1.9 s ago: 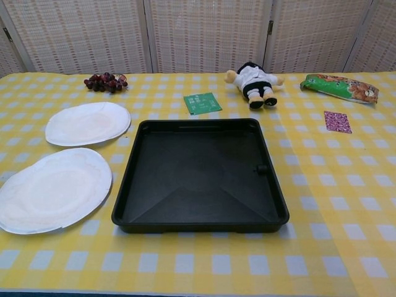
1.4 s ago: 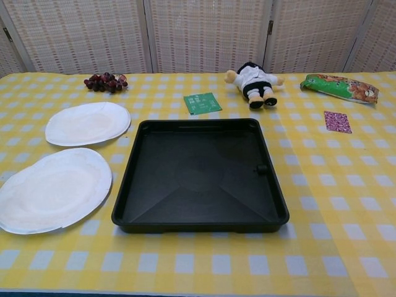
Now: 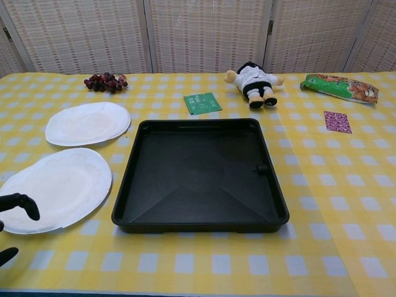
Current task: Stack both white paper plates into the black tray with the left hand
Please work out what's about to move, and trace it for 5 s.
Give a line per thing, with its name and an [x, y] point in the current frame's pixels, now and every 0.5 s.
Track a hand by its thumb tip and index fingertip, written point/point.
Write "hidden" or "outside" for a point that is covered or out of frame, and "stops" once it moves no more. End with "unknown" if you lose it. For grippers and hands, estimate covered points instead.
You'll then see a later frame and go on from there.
white paper plate: [54, 191] [54, 191] [54, 191] [55, 186] [43, 174] [56, 155] [101, 140] [173, 148] [204, 155] [206, 153] [203, 157]
silver five-fingered robot hand: [17, 249]/[37, 218] [28, 242]/[46, 213] [37, 236]/[48, 214] [35, 222]/[39, 210] [17, 203]/[16, 197] [24, 183]/[23, 177] [69, 169]/[68, 161] [144, 173]/[146, 165] [177, 178]/[182, 169] [187, 179]/[201, 156] [185, 180]/[210, 141]

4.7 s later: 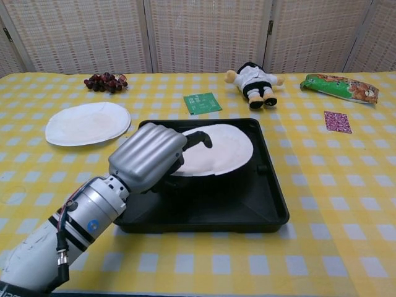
white paper plate: [205, 150] [202, 162] [196, 171] [198, 172] [196, 174] stops
silver five-fingered robot hand: [190, 179]/[210, 147] [183, 180]/[210, 136] [176, 196]/[201, 154] [170, 205]/[212, 141] [172, 196]/[214, 125] [129, 166]/[148, 127] [100, 147]/[107, 131] [96, 149]/[102, 138] [89, 148]/[95, 137] [84, 147]/[89, 137] [86, 146]/[87, 140]

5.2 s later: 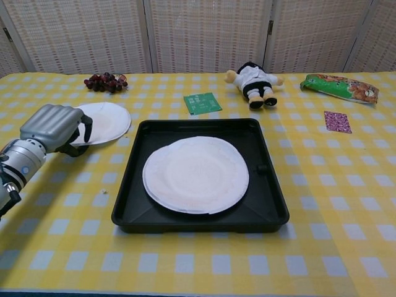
white paper plate: [89, 124] [97, 112] [92, 85] [118, 86] [155, 127] [181, 148] [201, 159] [204, 163] [200, 175] stops
silver five-fingered robot hand: [88, 145]/[86, 142] [88, 128]/[86, 125] [78, 106]/[75, 101] [96, 105]/[92, 100] [133, 148]/[131, 142] [164, 171]/[163, 165] [185, 182]/[186, 175] [188, 188]/[193, 174] [168, 191]/[177, 164] [64, 130]/[73, 104] outside

